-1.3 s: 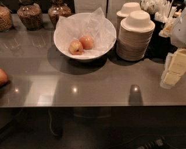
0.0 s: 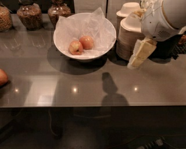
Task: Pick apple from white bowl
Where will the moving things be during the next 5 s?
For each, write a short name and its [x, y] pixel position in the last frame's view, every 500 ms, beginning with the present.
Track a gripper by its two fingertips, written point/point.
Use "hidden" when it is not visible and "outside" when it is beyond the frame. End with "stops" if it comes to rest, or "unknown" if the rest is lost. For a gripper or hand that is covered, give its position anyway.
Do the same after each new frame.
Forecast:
robot gripper: [131, 68]/[131, 15] [114, 57]/[113, 4] [109, 53]/[107, 0] [106, 51]/[101, 0] [101, 47]/[95, 1] [99, 47]/[92, 6] [96, 47]/[88, 10] [94, 51]/[85, 18] [93, 54]/[84, 26] [92, 54]/[83, 32] [91, 53]/[84, 34]

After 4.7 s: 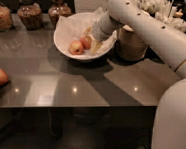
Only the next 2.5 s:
red apple: [87, 42] [87, 42] [87, 42] [87, 42] [88, 42] [91, 39]
robot gripper: [91, 54]/[83, 34] [91, 52]/[84, 35] [91, 52]/[84, 35] [90, 51]/[85, 35] [92, 48]/[86, 36] [94, 47]/[89, 32]

